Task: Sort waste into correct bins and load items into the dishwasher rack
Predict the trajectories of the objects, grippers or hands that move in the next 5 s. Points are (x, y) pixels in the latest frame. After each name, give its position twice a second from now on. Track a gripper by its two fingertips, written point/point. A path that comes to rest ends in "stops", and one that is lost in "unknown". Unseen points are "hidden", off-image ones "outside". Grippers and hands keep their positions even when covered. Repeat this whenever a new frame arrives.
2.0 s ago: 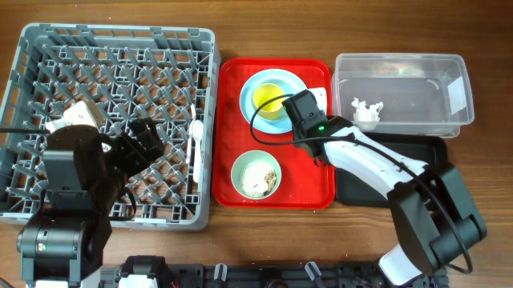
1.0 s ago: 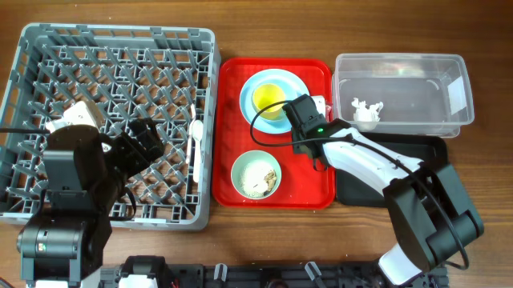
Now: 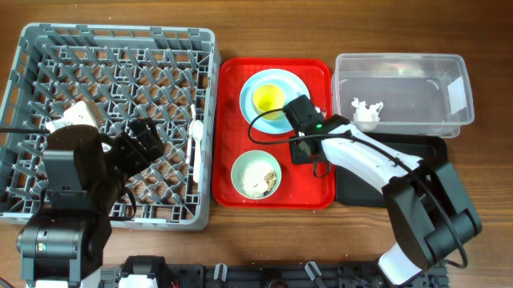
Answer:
red wrapper: hidden hidden (309, 169) (309, 169) (309, 169) hidden hidden (385, 106) stops
robot's right gripper: (307, 153)/(307, 153) (304, 164)/(304, 164) (302, 153)/(314, 153) (306, 160)/(318, 163) (311, 160)/(311, 160) (312, 128)/(312, 128) (396, 94)/(396, 95) (394, 93)/(415, 106) (367, 95)/(394, 106) (277, 166)/(283, 164) (240, 176)/(243, 174)

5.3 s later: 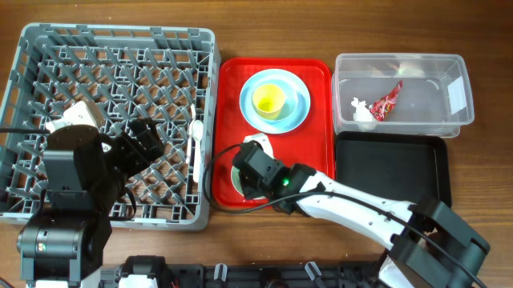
green bowl: (256, 174) (279, 171) (289, 169) (289, 169) (289, 169) (289, 169) (289, 169) (307, 162) (338, 152) (370, 141) (376, 145)
robot's right gripper: (251, 174)/(253, 174) (301, 165)/(301, 165) (270, 157)/(279, 156) (256, 177)/(268, 173) (261, 174)/(273, 170) (262, 176)/(273, 172) (265, 177)/(272, 175) (272, 170)/(272, 170) (290, 154)/(290, 154) (335, 144)/(335, 144) (369, 134)/(369, 134)

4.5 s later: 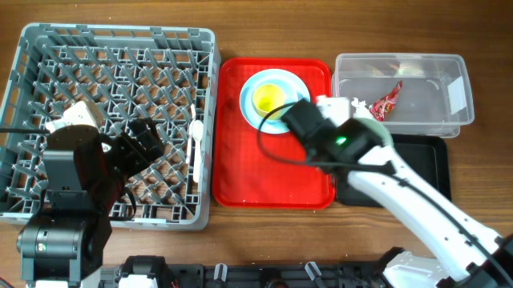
green bowl: (370, 141) (376, 145) (383, 150) (384, 148) (386, 143) (390, 143) (388, 144) (389, 142) (392, 140) (394, 138) (397, 130)
rice and food scraps: hidden hidden (394, 162) (390, 161) (389, 167) (394, 177) (394, 176) (394, 175) stops
robot's right gripper: (335, 144)/(335, 144) (369, 134)/(369, 134) (380, 140)/(381, 140) (382, 143)/(382, 143) (401, 138)/(401, 138) (400, 139)/(400, 139) (399, 139)/(399, 139) (401, 137)/(401, 138) (405, 134)/(404, 134) (408, 130)/(408, 130) (413, 122)/(413, 122)

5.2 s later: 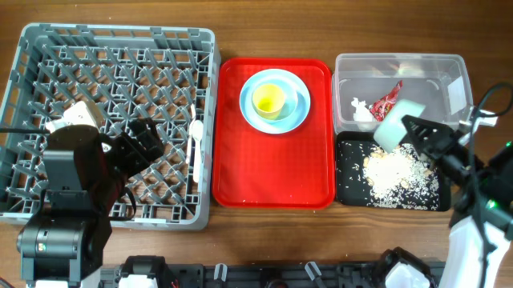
green bowl: (398, 125) (353, 138) (302, 159) (268, 173) stops
robot's left gripper: (110, 146)/(150, 122) (110, 146)/(150, 122) (110, 146)/(150, 122) (110, 146)/(150, 122) (110, 146)/(150, 122) (110, 146)/(150, 122) (110, 146)/(150, 122) (108, 142)/(149, 117) (125, 122)/(161, 105) (201, 75)/(218, 69) (263, 76)/(272, 76)
robot's right gripper: (403, 118)/(403, 119) (339, 132)/(339, 132) (254, 177)/(255, 177) (240, 183)/(252, 178) (258, 119)/(276, 113) (264, 97)/(305, 82) (331, 89)/(379, 85) (403, 101)/(454, 114) stops

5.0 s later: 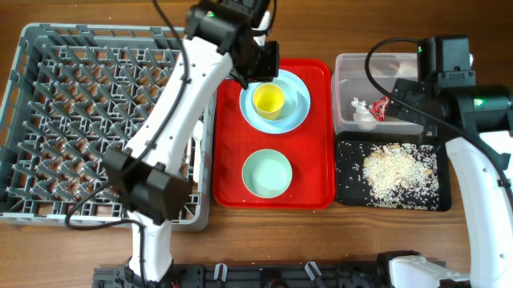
yellow cup: (269, 101) (269, 101) (269, 101) (269, 101) (267, 100) (265, 99) hidden (208, 66) (260, 70) hidden (266, 92)
robot's left gripper: (263, 76)/(272, 76) (280, 89)/(290, 90) (282, 98)/(289, 99) (281, 103)/(285, 104) (279, 108)/(279, 108) (276, 96)/(276, 96) (258, 69)/(258, 69) (215, 61)/(215, 61) (273, 72)/(273, 72) (287, 89)/(287, 89) (280, 96)/(281, 96)

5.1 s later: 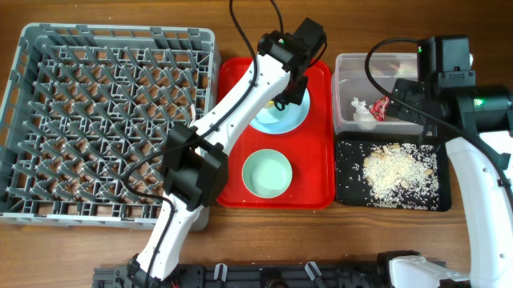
yellow cup: (266, 92) (266, 97) (265, 99) (265, 99) (265, 99) (265, 99) (265, 99) (246, 76) (223, 57) (212, 56) (209, 60)
robot's left gripper: (280, 96)/(281, 96) (280, 97)/(281, 97) (275, 102)/(283, 105) (274, 97)/(282, 100) (275, 96)/(281, 98) (275, 99)/(279, 100) (276, 105)/(276, 105) (271, 86)/(271, 86) (216, 53)/(216, 53) (206, 47)/(206, 47) (205, 51)/(205, 51)

